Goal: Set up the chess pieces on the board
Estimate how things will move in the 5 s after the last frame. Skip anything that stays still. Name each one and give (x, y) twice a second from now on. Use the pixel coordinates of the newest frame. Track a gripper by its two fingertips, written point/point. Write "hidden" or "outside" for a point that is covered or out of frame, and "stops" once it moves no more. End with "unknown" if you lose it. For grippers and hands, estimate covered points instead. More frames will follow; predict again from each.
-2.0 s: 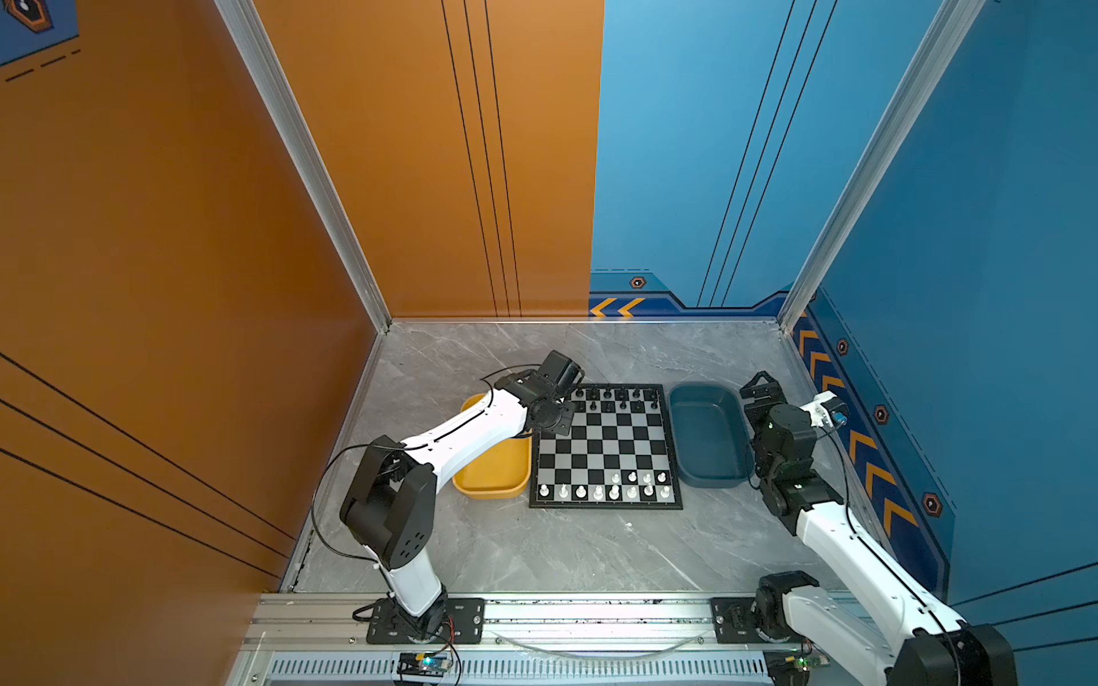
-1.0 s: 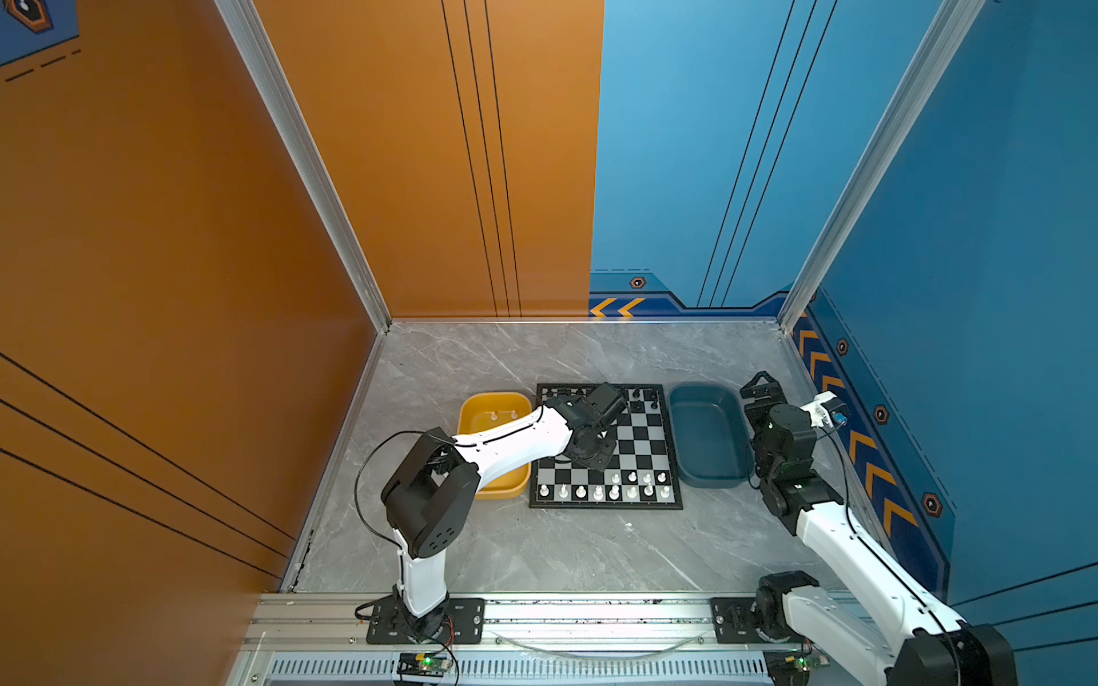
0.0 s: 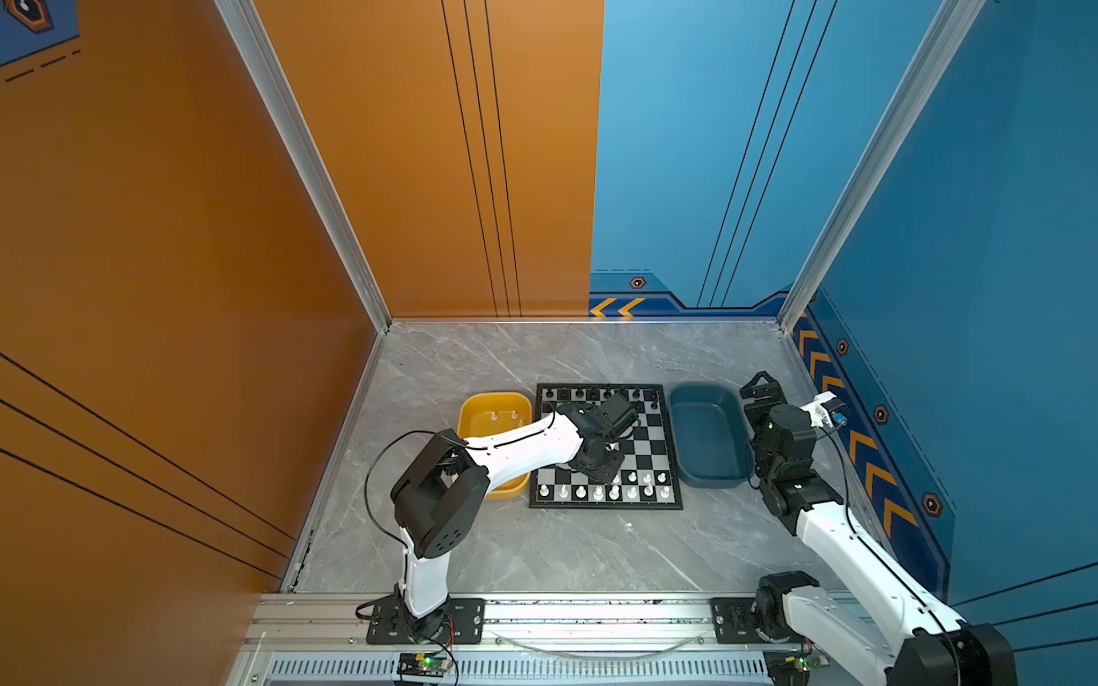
robot's left gripper: (600, 471)/(602, 472) (599, 474)/(602, 475) (599, 475)/(601, 476) (598, 475)/(602, 477) (597, 477)/(603, 480) (598, 475)/(605, 479) (596, 468)/(604, 472) (558, 421)/(567, 424) (505, 407)/(515, 407) (494, 411)/(503, 411) (488, 415)/(497, 415)

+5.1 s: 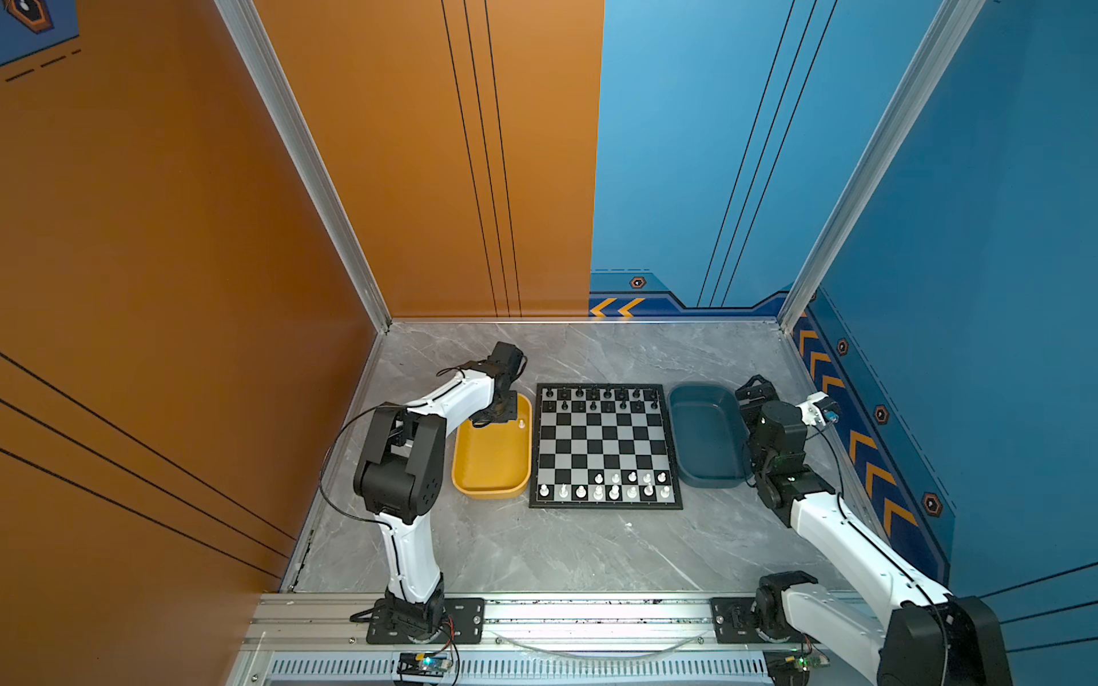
robot's left gripper: (488, 416)/(497, 416) (490, 416)/(496, 416) (491, 416)/(495, 416) (492, 415)/(495, 415) (494, 415)/(496, 415) (494, 416)/(496, 416) (495, 416)/(498, 416) (515, 407)/(518, 407) (568, 430)/(571, 431) (581, 455)/(584, 456) (586, 463)/(588, 465)
robot's right gripper: (756, 377)/(774, 414) (755, 377)/(774, 414) (754, 376)/(772, 412) (754, 375)/(772, 411) (734, 354)/(761, 384) (679, 385)/(696, 411) (676, 388)/(693, 414) stops

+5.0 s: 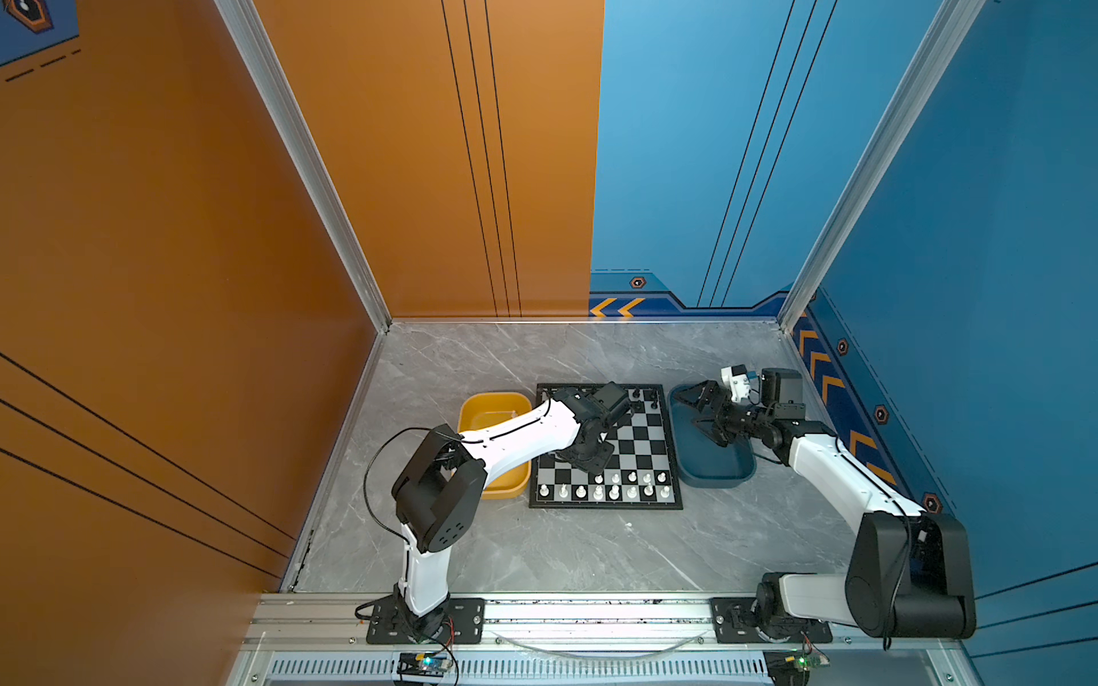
robot's left gripper: (586, 463)/(588, 465) (580, 471)/(582, 473) (579, 475)/(582, 476) (579, 476)/(582, 477) (578, 475)/(583, 478) (578, 475)/(586, 480) (577, 477)/(585, 482) (576, 478)/(586, 483) (578, 469)/(590, 475) (547, 418)/(561, 423) (503, 396)/(516, 397)

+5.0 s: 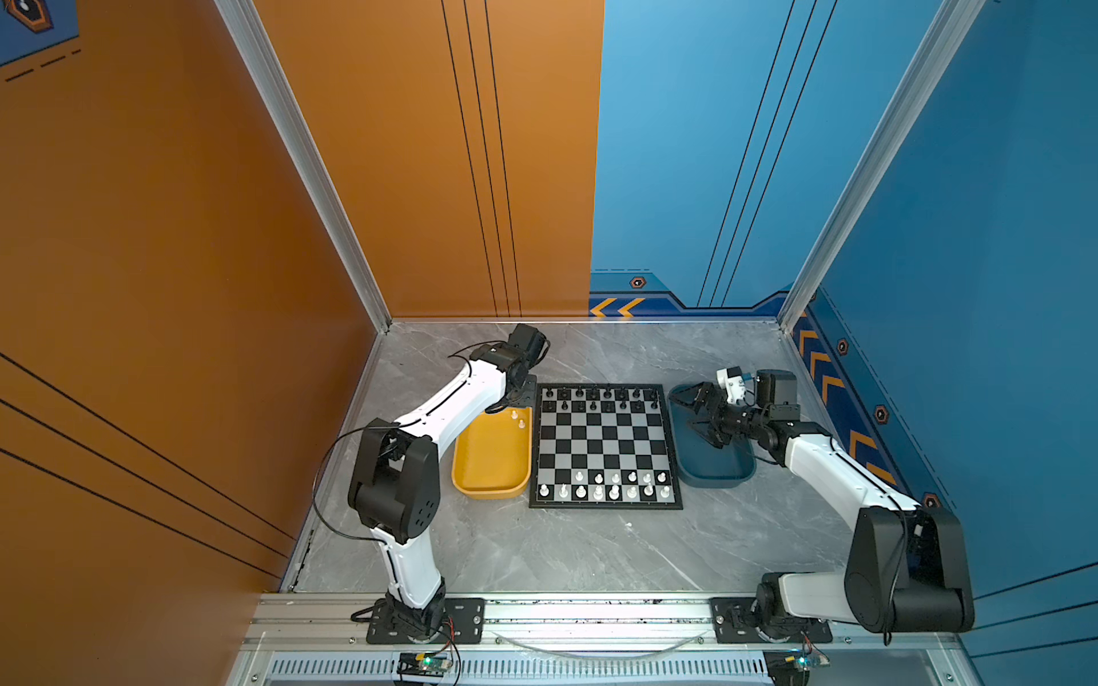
robot's left gripper: (503, 396)/(516, 397) (505, 402)/(517, 402) (505, 406)/(517, 406) (507, 407)/(518, 407) (508, 409)/(518, 409) (510, 411)/(516, 411) (510, 412)/(515, 412) (512, 411)/(515, 411) (525, 399)/(528, 399) (553, 427)/(556, 428) (566, 452)/(569, 454)

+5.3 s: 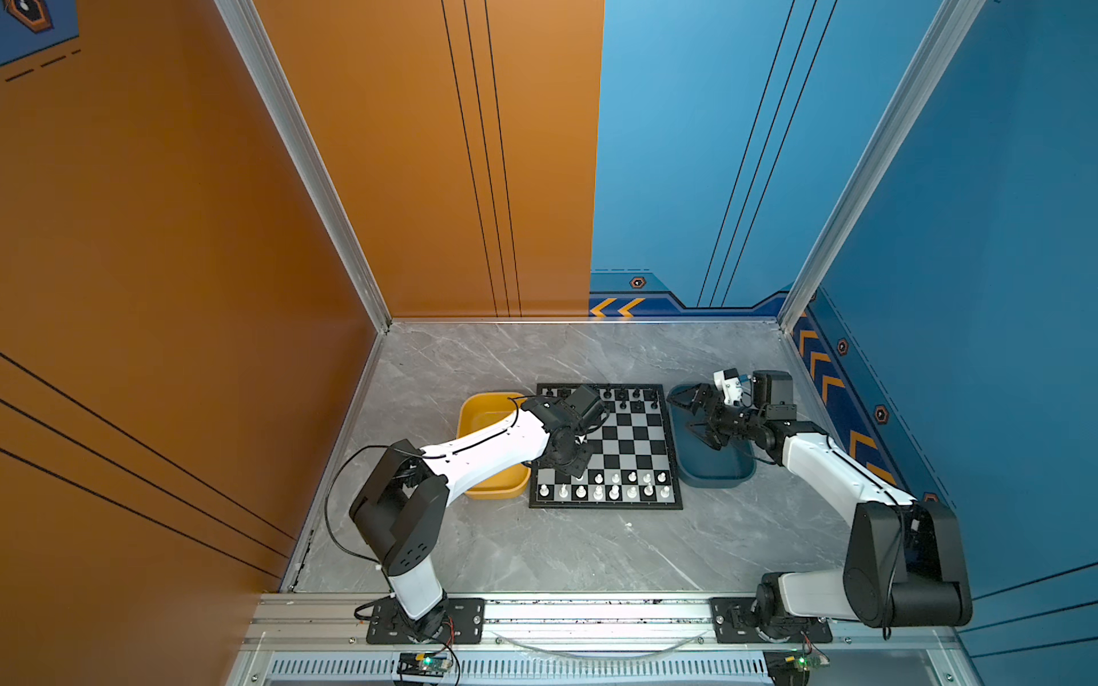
robot's left gripper: (568, 463)/(571, 465) (565, 472)/(568, 473) (565, 474)/(567, 475) (564, 474)/(567, 476) (563, 474)/(569, 477) (561, 475)/(571, 479) (560, 459)/(575, 465) (517, 420)/(535, 423) (491, 407)/(508, 407) (498, 412)/(514, 411) (504, 416)/(519, 415)

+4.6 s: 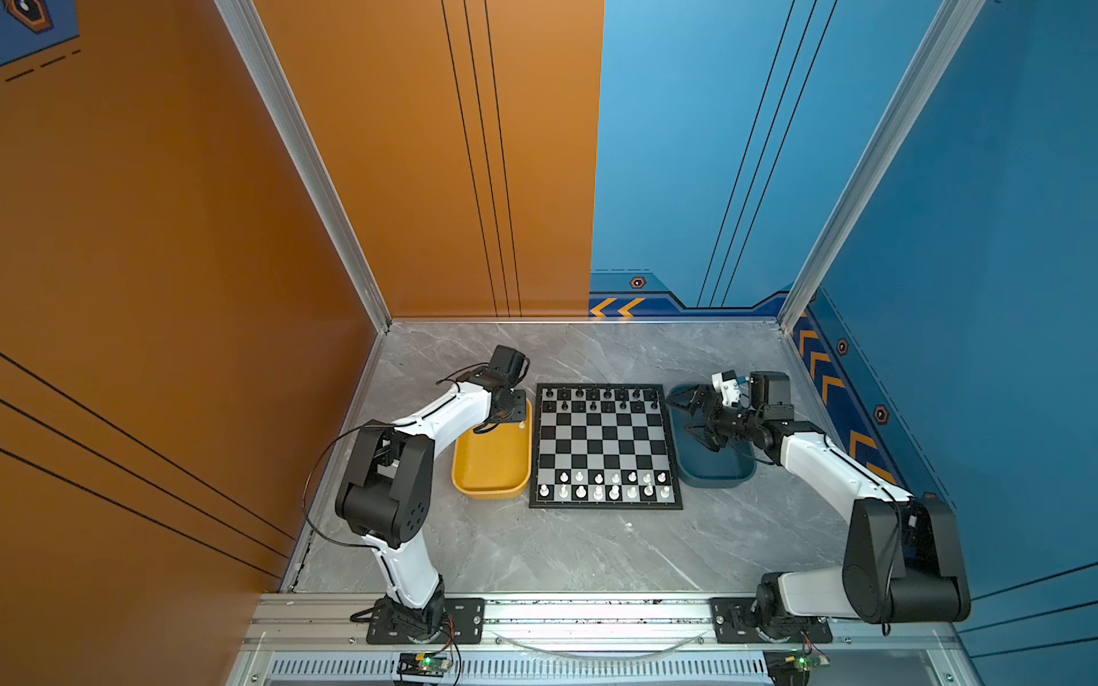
robot's left gripper: (500, 412)/(515, 411) (505, 416)/(520, 415) (509, 419)/(523, 418) (513, 419)/(526, 418) (517, 422)/(525, 421) (519, 421)/(526, 421) (522, 420)/(525, 420) (523, 422)/(526, 422) (522, 413)/(525, 413) (528, 413)/(531, 414) (537, 423)/(540, 424)

